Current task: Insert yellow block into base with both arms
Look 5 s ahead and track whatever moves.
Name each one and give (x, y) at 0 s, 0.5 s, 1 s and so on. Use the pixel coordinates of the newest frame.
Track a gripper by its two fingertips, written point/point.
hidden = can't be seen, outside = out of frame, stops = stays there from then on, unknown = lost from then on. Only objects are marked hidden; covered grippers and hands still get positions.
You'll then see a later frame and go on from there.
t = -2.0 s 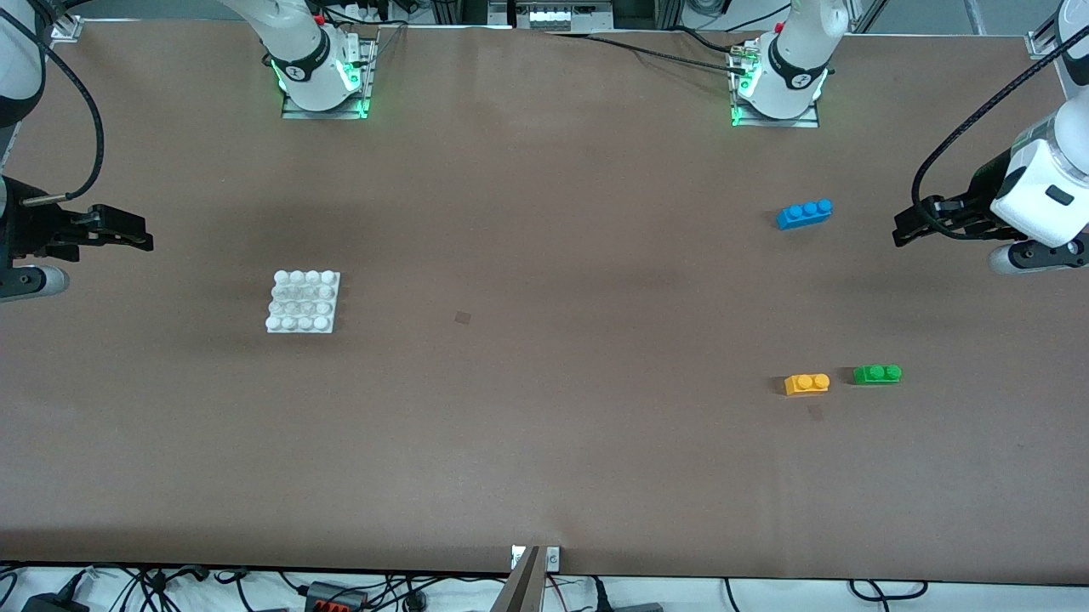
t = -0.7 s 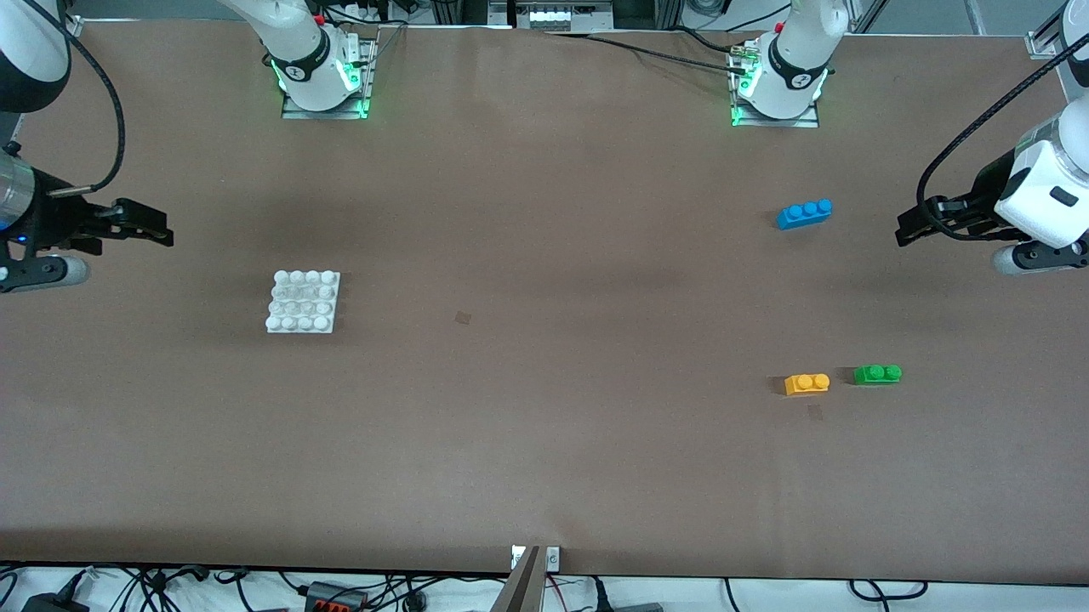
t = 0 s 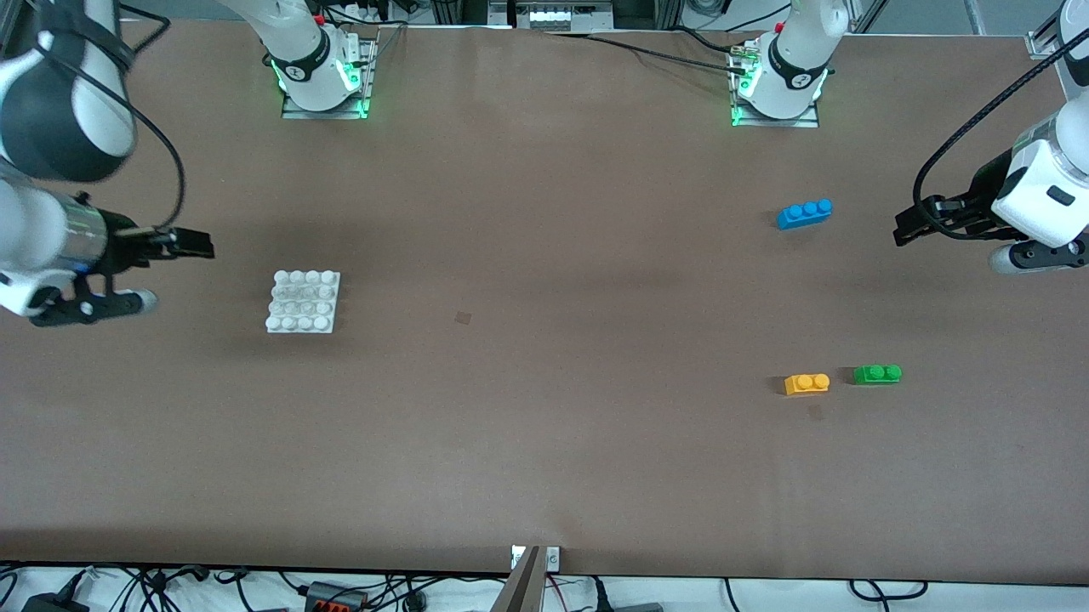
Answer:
white studded base: (303, 301) (303, 301) (303, 301) (303, 301) (307, 304) (330, 303) (383, 298) (473, 291) (541, 285) (568, 279) (572, 279)
robot's left gripper: (897, 240)/(963, 232) (896, 250)/(960, 242) (862, 313)/(919, 306) (812, 373)/(861, 367) (802, 392)/(850, 387) (802, 396)/(849, 392) (797, 393)/(843, 392) (792, 388)/(837, 387) (788, 383)/(833, 383) (787, 386)/(828, 387) (787, 385)/(825, 385)
robot's right gripper: (150, 261)/(210, 252) (207, 299)/(257, 297) (252, 289)/(286, 291) (265, 295)/(296, 297) (272, 298)/(303, 300) (297, 300)/(325, 300) (344, 298)/(372, 294) (439, 289)/(466, 287) (513, 282)/(541, 283) (537, 275)/(573, 275) (472, 290)/(519, 290)

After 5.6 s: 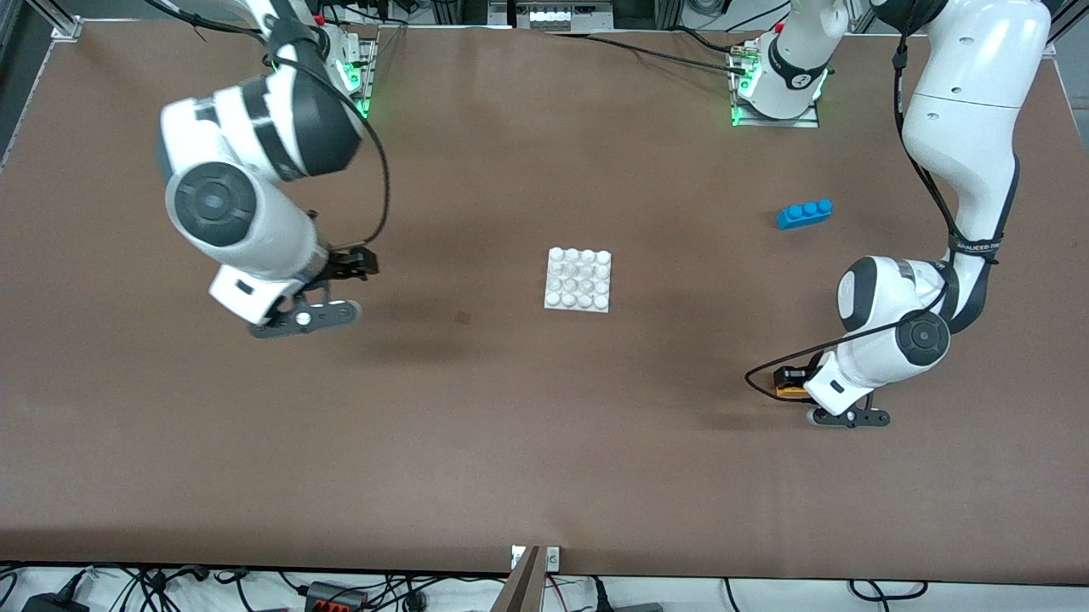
yellow block: (795, 386) (725, 355) (656, 325) hidden hidden hidden hidden hidden hidden hidden hidden
robot's left gripper: (780, 385)/(811, 386) (717, 364)/(750, 368) (645, 323)/(678, 326) (587, 286)/(620, 291) (568, 256)/(599, 262) (569, 264)/(600, 268) (567, 264)/(598, 268) (567, 264)/(598, 268) (569, 267)/(600, 270) (573, 270)/(603, 273) (582, 274)/(613, 278)
robot's right gripper: (298, 284)/(357, 275) (187, 255)/(253, 244) (49, 190)/(119, 191) (67, 183)/(133, 181) (71, 184)/(139, 182) (84, 191)/(151, 188) (78, 192)/(145, 190) (71, 202)/(139, 200) stops

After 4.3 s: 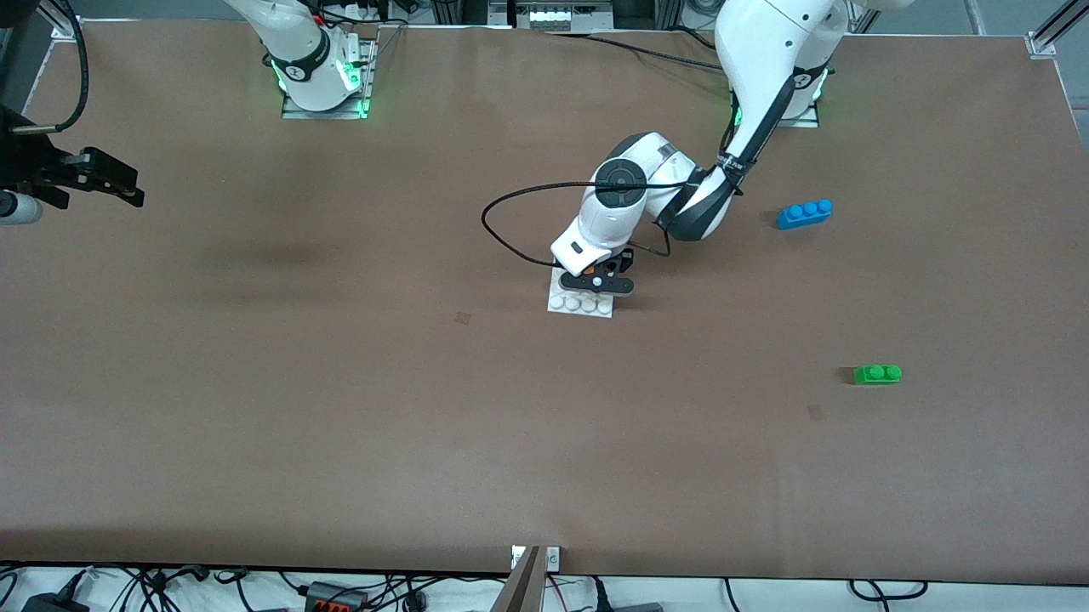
robot's left gripper: (572, 269)/(602, 272) (577, 273)/(607, 276) (588, 276)/(618, 280) (594, 277)/(624, 285) (588, 270)/(617, 279) (586, 270)/(616, 279) stops

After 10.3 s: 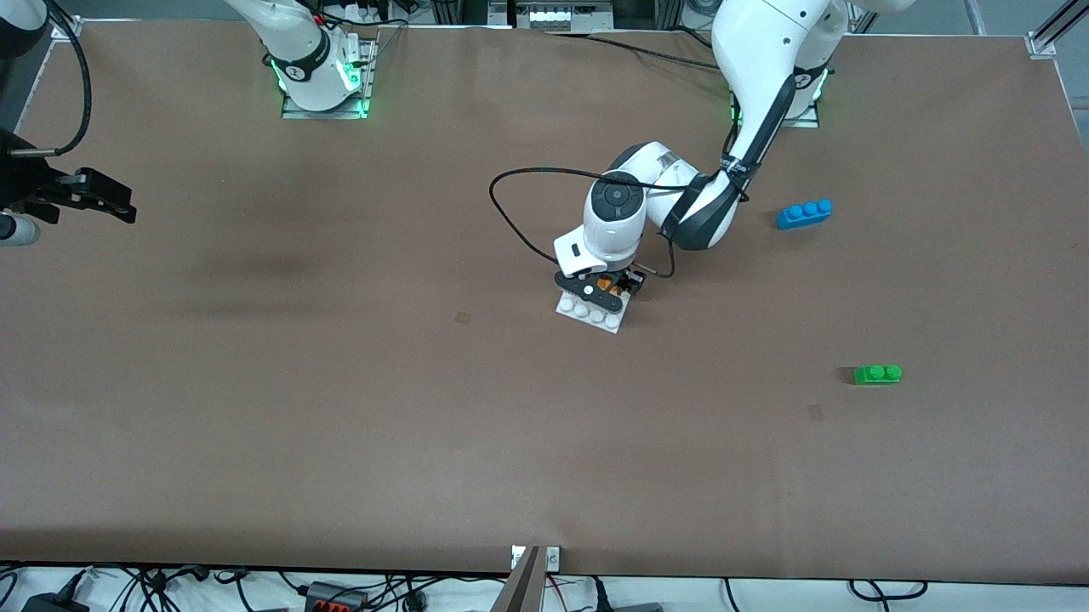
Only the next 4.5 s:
robot's left gripper: (590, 277)/(618, 290) (589, 278)/(617, 290) (589, 278)/(617, 290) (591, 272)/(619, 284) (588, 274)/(617, 286) (588, 276)/(616, 288) (589, 263)/(634, 276) (662, 280)/(716, 285) (849, 291)/(903, 275) (906, 226)/(972, 221)

